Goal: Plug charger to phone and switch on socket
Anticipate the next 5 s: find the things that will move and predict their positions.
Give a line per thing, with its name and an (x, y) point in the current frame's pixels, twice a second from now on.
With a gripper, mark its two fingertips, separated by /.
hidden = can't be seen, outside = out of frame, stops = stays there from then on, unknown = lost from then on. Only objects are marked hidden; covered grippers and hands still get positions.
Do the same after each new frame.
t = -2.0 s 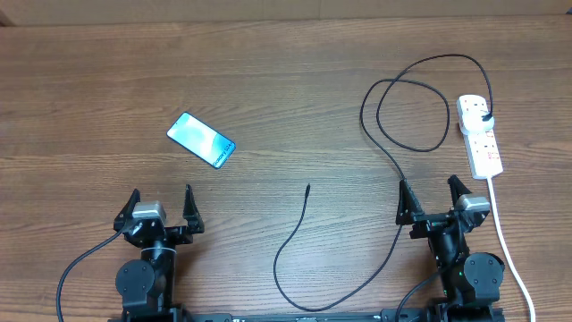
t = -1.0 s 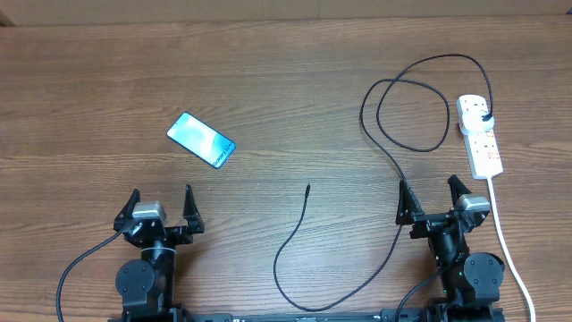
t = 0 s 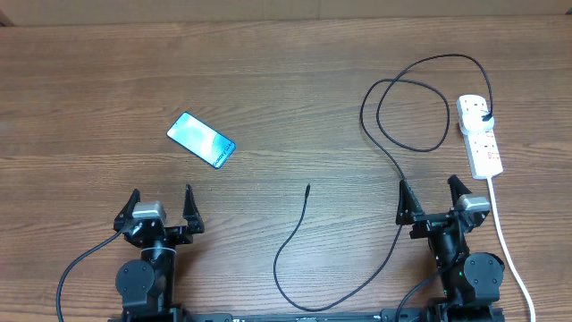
robot's left gripper: (139, 192)/(187, 188) (139, 193)/(187, 188) (139, 193)/(187, 188) (139, 192)/(187, 188) (144, 191)/(192, 188) (131, 180)/(183, 178) (125, 137)/(177, 132) (162, 144)/(203, 134) (153, 124)/(195, 98) (166, 131)/(201, 101) (177, 139)/(211, 112)

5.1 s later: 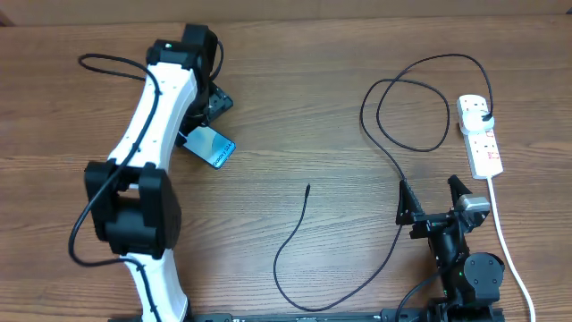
robot's left gripper: (182, 142)/(214, 116) (192, 149)/(222, 123) (191, 150)/(219, 122) (189, 146)/(217, 118) (189, 152)/(216, 124) (191, 155)/(218, 128) stops

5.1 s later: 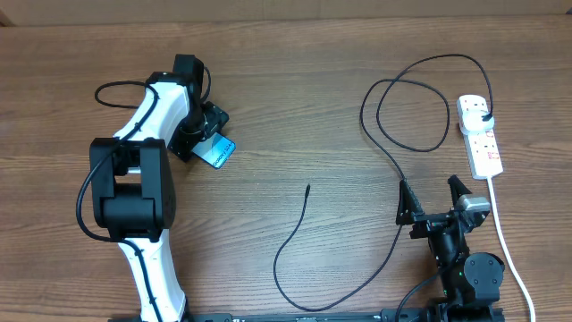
robot's left gripper: (191, 158)/(217, 130) (191, 160)/(216, 131) (193, 165)/(217, 135) (191, 164)/(214, 134) (188, 161)/(210, 131) (185, 162)/(207, 132) stops

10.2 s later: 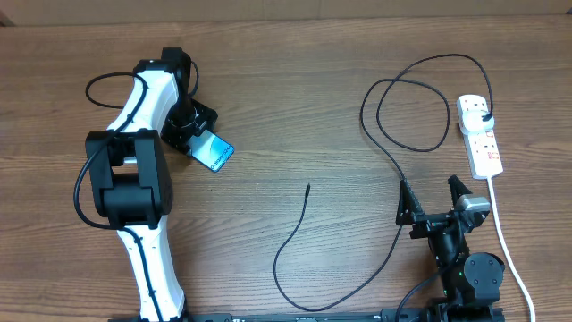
blue-screen smartphone: (202, 141) (201, 124) (200, 106) (227, 97) (258, 96) (276, 101) (273, 99) (271, 94) stops
robot's left gripper: (191, 153)/(209, 132) (188, 139)/(207, 118) (185, 113)/(207, 91) (212, 97)/(238, 81) (247, 98)/(269, 76) (270, 106)/(285, 77) (265, 108)/(275, 74) (268, 105)/(275, 69) stops

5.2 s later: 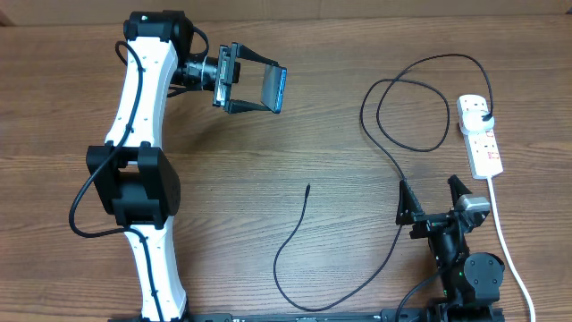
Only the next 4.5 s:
blue-screen smartphone: (272, 89) (268, 98) (264, 107) (264, 108) (264, 108) (264, 108) (260, 110) (256, 117) (268, 127) (287, 130)
robot's left gripper: (270, 102)/(276, 65) (263, 113)/(273, 78) (258, 122)/(272, 89) (259, 123)/(273, 90) (259, 123)/(273, 90) (259, 122)/(273, 90) (258, 123)/(272, 91) (249, 133)/(265, 104) (261, 140)/(278, 112) (281, 145)/(297, 118)
robot's right gripper: (405, 182)/(451, 177) (405, 182)/(451, 177) (405, 182)/(451, 177) (411, 177)/(458, 173) (418, 176)/(468, 168) (416, 153)/(466, 145) (357, 123)/(380, 122) (344, 127)/(360, 139) (326, 136)/(342, 150) (314, 139)/(332, 155)

